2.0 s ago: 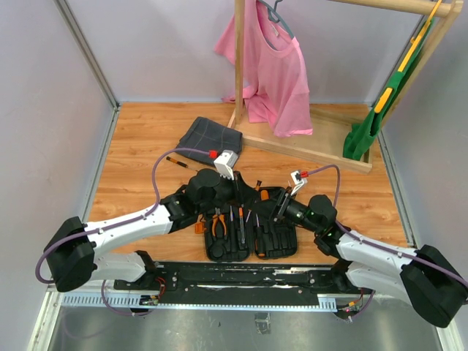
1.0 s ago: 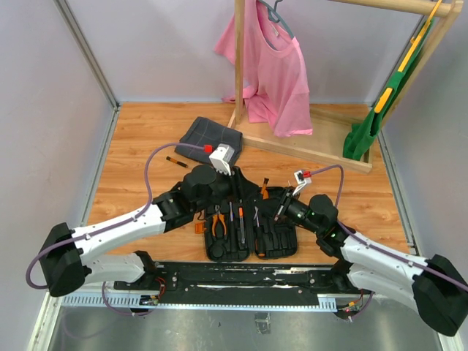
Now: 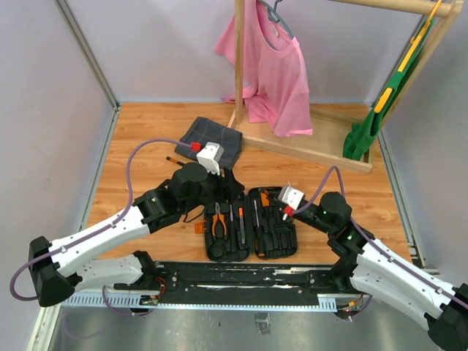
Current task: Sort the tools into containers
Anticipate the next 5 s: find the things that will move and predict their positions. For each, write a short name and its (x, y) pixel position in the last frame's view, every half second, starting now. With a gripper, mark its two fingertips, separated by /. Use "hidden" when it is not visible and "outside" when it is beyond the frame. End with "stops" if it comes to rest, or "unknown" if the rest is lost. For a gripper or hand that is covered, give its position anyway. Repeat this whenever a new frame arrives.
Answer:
small orange-black screwdriver: (276, 201) (267, 212) (262, 211) (262, 209) (261, 208) (259, 200) (256, 192) (253, 188) stops
robot's left gripper: (230, 182)/(244, 186) (237, 190)/(251, 196) (249, 211)/(260, 219) (255, 218)/(260, 223) (258, 221)/(259, 222) (254, 212)/(255, 212) (249, 204)/(250, 205) (248, 200)/(249, 200) (248, 199)/(249, 199) (250, 199)/(251, 199) (252, 200)/(252, 200)
robot's right gripper: (266, 196)/(268, 193) (259, 212)/(258, 209) (264, 210)/(263, 208) (264, 211)/(263, 208) (265, 212)/(262, 207) (268, 217)/(266, 202) (264, 217)/(274, 197) (262, 207)/(279, 199) (262, 188)/(271, 189) (253, 186)/(258, 188) (253, 185)/(254, 185)

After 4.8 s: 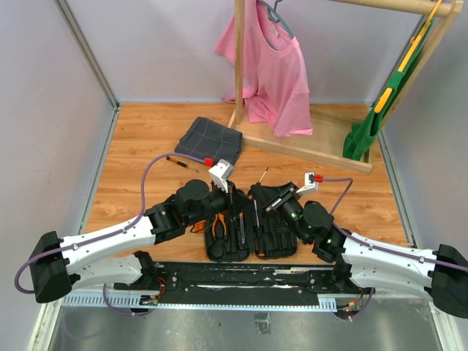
small orange-black screwdriver: (257, 186) (257, 189) (278, 195) (290, 208) (287, 221) (280, 231) (279, 234) stops
robot's left gripper: (251, 200)/(252, 200) (247, 198)/(257, 203) (243, 201)/(257, 208) (235, 201)/(259, 209) (216, 185)/(242, 187) (212, 186)/(238, 187) (212, 187)/(237, 189) (216, 188)/(241, 191) (217, 190)/(242, 192) (218, 192)/(243, 194) (221, 195)/(245, 198)
robot's right gripper: (253, 185)/(254, 186) (255, 188)/(255, 188) (276, 193)/(277, 193) (293, 209)/(294, 209) (286, 220)/(287, 219) (278, 228)/(279, 228) (277, 231)/(279, 231) (275, 232)/(279, 232) (275, 231)/(283, 231) (280, 230)/(285, 229) (276, 226)/(279, 226)

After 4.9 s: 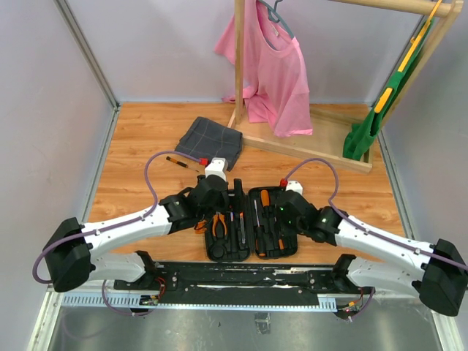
robot's left gripper: (220, 195)/(245, 198) (222, 195)/(246, 198) (223, 195)/(247, 198) (223, 195)/(246, 198) (218, 196)/(242, 198) (200, 183)/(224, 181) (169, 176)/(191, 167) (166, 173)/(182, 163) (170, 167)/(182, 161) (171, 164)/(181, 158) (172, 163)/(180, 159)
robot's right gripper: (276, 226)/(279, 225) (278, 229)/(281, 229) (278, 232)/(279, 232) (278, 234)/(279, 234) (275, 234)/(275, 233) (268, 221)/(274, 220) (271, 218)/(278, 217) (274, 222)/(282, 221) (275, 223)/(282, 222) stops

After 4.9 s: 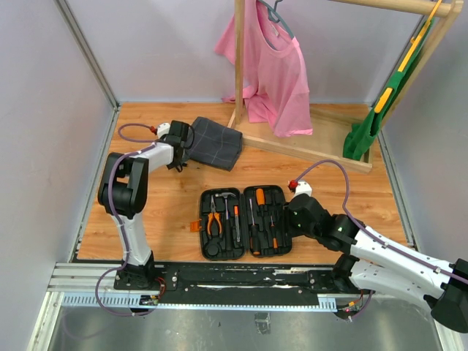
small orange-black screwdriver: (181, 164) hidden hidden (197, 169) (233, 180) (255, 190) (262, 193) (264, 194) (270, 191) (278, 192) (278, 197)
robot's left gripper: (172, 165)/(180, 160) (175, 163)/(177, 162) (173, 169)/(175, 168) (196, 160)/(199, 160) (235, 174)/(237, 174) (258, 184)/(259, 185) (265, 186)/(266, 187) (265, 188)/(266, 188) (261, 185)/(265, 186) (243, 183)/(249, 185) (237, 181)/(244, 183)
robot's right gripper: (277, 225)/(285, 223) (278, 226)/(286, 224) (279, 224)/(287, 222) (275, 212)/(285, 211) (268, 205)/(278, 204) (261, 199)/(269, 196) (256, 201)/(262, 199) (257, 200)/(258, 199) (265, 196)/(266, 196) (275, 196)/(277, 195) (277, 197)/(278, 196)

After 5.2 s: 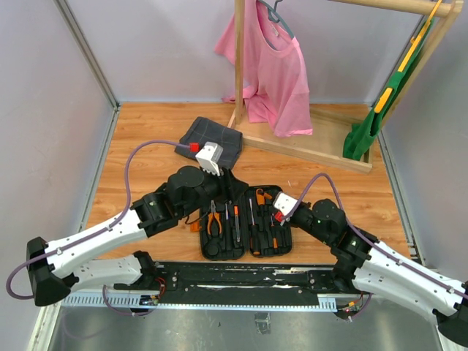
small orange-black screwdriver: (276, 201) (272, 205) (272, 212) (269, 213) (268, 212) (267, 206) (265, 200) (263, 194) (261, 192) (261, 190) (262, 188)
robot's left gripper: (238, 181)/(248, 184) (253, 195)/(262, 200) (259, 206)/(267, 212) (262, 211)/(268, 218) (265, 217)/(266, 218) (264, 215)/(266, 217) (260, 210)/(262, 211) (256, 203)/(258, 205) (255, 203)/(256, 204) stops
robot's right gripper: (276, 201)/(277, 199) (275, 204)/(275, 202) (275, 207)/(274, 205) (275, 205)/(274, 204) (274, 206)/(273, 203) (277, 209)/(273, 200) (270, 220)/(272, 207) (265, 213)/(270, 203) (257, 205)/(265, 200) (265, 193)/(271, 194) (261, 188)/(264, 191)

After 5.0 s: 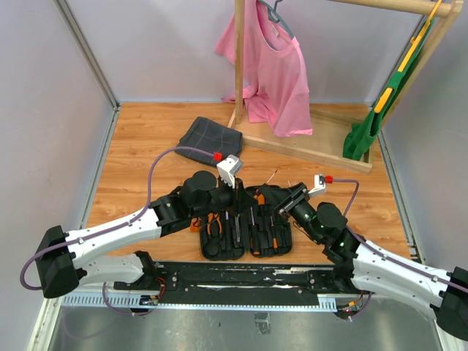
small orange-black screwdriver: (263, 188) (263, 188) (266, 189) (280, 204) (287, 219) (285, 228) (284, 231) stops
robot's left gripper: (256, 200)/(258, 201) (256, 200)/(258, 201) (251, 196)/(259, 202) (246, 195)/(255, 201) stops
robot's right gripper: (261, 188)/(264, 191) (259, 187)/(259, 188) (263, 188)/(264, 188) (277, 204)/(279, 204) (286, 221)/(288, 221) (284, 225)/(286, 225) stops

